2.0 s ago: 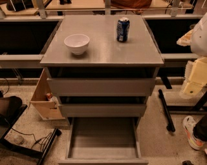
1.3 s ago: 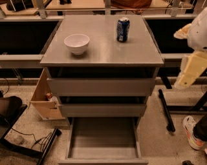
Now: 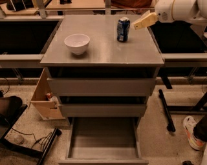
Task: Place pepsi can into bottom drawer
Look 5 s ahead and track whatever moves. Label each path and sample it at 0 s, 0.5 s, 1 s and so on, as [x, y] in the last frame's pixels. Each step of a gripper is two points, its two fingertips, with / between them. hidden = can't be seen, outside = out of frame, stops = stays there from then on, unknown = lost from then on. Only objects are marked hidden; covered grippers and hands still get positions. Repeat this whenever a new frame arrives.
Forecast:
blue pepsi can: [123, 30] [123, 30] [123, 30] [123, 30] [123, 30] [122, 30] [120, 30] [120, 29] [119, 29] [122, 19] [131, 15]
yellow-fingered robot gripper: [132, 26]/[145, 1] [130, 27]/[143, 1] [119, 28]/[133, 6] [112, 27]/[125, 10] [109, 26]/[122, 13] [108, 27]/[120, 16] [110, 27]/[120, 21] [112, 27]/[120, 22] [112, 27]/[120, 23] [114, 17]/[122, 12] [123, 13]/[131, 7]

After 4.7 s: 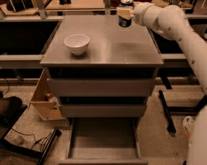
blue pepsi can: [125, 13] [134, 16] [142, 26] [147, 41] [149, 58] [144, 66] [139, 73] [132, 86] [120, 103] [110, 115] [106, 119]
yellow-fingered robot gripper: [117, 11]/[125, 5] [125, 15]/[133, 7] [132, 26]/[141, 16] [138, 41]/[147, 31] [140, 58]/[149, 48] [136, 66]/[144, 57] [131, 73]/[139, 65] [124, 87]/[131, 78] [113, 105]/[120, 96] [104, 118]/[110, 108] [101, 122]/[106, 112]

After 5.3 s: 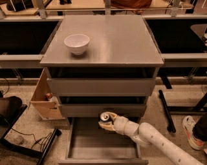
blue pepsi can: [104, 121] [101, 130] [99, 137] [98, 139] stops
yellow-fingered robot gripper: [99, 123]/[104, 114] [95, 133]/[100, 123] [94, 140]/[97, 130] [93, 142]/[97, 132] [93, 143]/[96, 133] [93, 143]/[96, 133] [93, 142]/[97, 132] [95, 150]/[102, 125] [96, 148]/[104, 123] [95, 147]/[104, 121] [92, 146]/[102, 119]

